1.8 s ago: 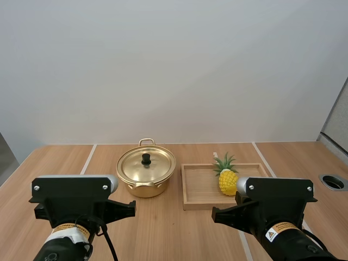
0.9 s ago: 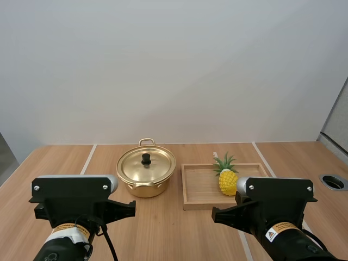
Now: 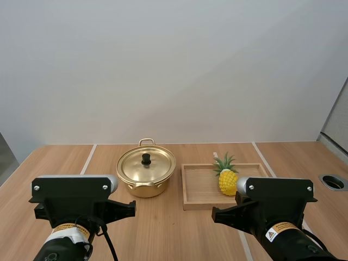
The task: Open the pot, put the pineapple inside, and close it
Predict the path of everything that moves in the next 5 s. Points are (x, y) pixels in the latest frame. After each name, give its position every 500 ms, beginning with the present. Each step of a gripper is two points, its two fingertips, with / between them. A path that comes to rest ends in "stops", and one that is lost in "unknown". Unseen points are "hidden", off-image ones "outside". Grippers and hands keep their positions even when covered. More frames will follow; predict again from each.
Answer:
robot's left gripper: (101, 184)/(101, 184) (101, 184)/(101, 184) (101, 184)/(101, 184) (101, 184)/(101, 184) (101, 181)/(101, 181) (95, 115)/(95, 115) (25, 21)/(25, 21) outside outside outside outside
robot's right gripper: (240, 195)/(240, 195) (240, 195)/(240, 195) (240, 195)/(240, 195) (240, 195)/(240, 195) (241, 188)/(241, 188) (264, 130)/(264, 130) (316, 52)/(316, 52) outside outside outside outside

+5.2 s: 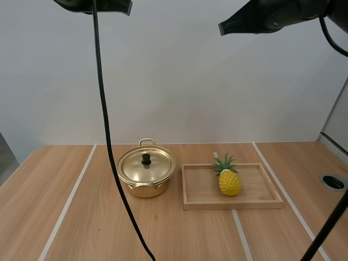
robot's left gripper: (93, 0)/(93, 0) (114, 53)/(114, 53) (124, 100)/(124, 100) (134, 131)/(134, 131) (144, 143)/(144, 143) (143, 144)/(143, 144) (138, 143)/(148, 147) (131, 146)/(152, 155) (140, 152)/(160, 159) stops
robot's right gripper: (251, 16)/(251, 16) (240, 79)/(240, 79) (235, 123)/(235, 123) (233, 139)/(233, 139) (231, 147)/(231, 147) stops

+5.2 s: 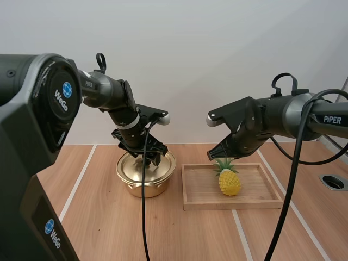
gold pot lid with black knob: (146, 164) (144, 152) (141, 123) (126, 39) (99, 0) hidden hidden hidden hidden hidden hidden
robot's left gripper: (138, 154)/(158, 161) (144, 156)/(151, 158) (140, 114)/(148, 116) (125, 20)/(137, 23) outside outside outside outside stops
robot's right gripper: (232, 149)/(232, 149) (232, 150)/(232, 150) (232, 151)/(232, 151) (233, 152)/(233, 152) (232, 153)/(232, 153) (235, 151)/(235, 151) (236, 155)/(236, 155) (233, 157)/(233, 157) (227, 150)/(235, 147) (218, 170)/(240, 162) (219, 179)/(241, 170)

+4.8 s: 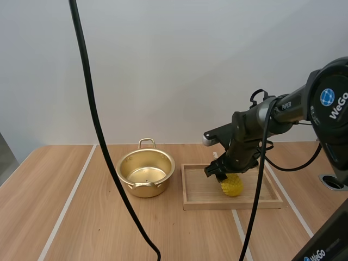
toy pineapple: (229, 178) (231, 179) (230, 179) (230, 179) (229, 171) (227, 134) (227, 99) (228, 64) (198, 93) (168, 122) (150, 144)
robot's right gripper: (218, 176)/(240, 168) (220, 180)/(242, 172) (219, 184)/(241, 176) (220, 188)/(240, 181) (220, 187)/(239, 180) (216, 133)/(236, 126) (218, 85)/(242, 80) (214, 77)/(238, 70) (160, 110)/(179, 98) (152, 135)/(169, 124) (136, 158)/(152, 145)

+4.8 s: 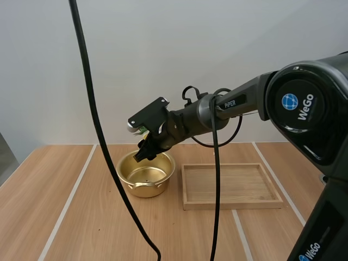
toy pineapple: (151, 140) (148, 150) (146, 159) (146, 165) (146, 166) (146, 166) (145, 167) (145, 167) (143, 168) stops
robot's right gripper: (143, 150)/(159, 137) (138, 166)/(153, 153) (140, 173)/(156, 160) (140, 177)/(155, 164) (139, 179)/(155, 167) (139, 180)/(155, 168) (139, 180)/(155, 167) (138, 178)/(155, 164) (137, 158)/(155, 142) (149, 132)/(169, 117) (200, 95)/(225, 84)

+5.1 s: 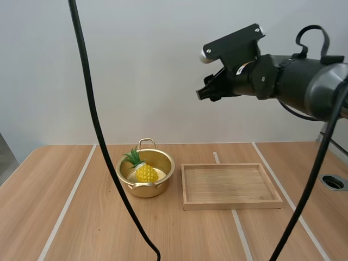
gold pot lid with black knob: hidden hidden hidden hidden hidden hidden hidden (125, 51) (126, 79) (128, 117) (128, 141)
robot's left gripper: outside outside outside outside outside outside outside (118, 14)/(130, 17) (124, 67)/(134, 70) (126, 109)/(135, 112) (127, 131)/(137, 134)
robot's right gripper: (208, 84)/(234, 73) (236, 54)/(236, 54) (242, 56)/(242, 56) (243, 55)/(243, 55) (243, 55)/(243, 55) (243, 55)/(243, 55) (242, 67)/(242, 67) (241, 69)/(241, 69) (241, 69)/(241, 69) (241, 69)/(241, 69) (240, 77)/(240, 77)

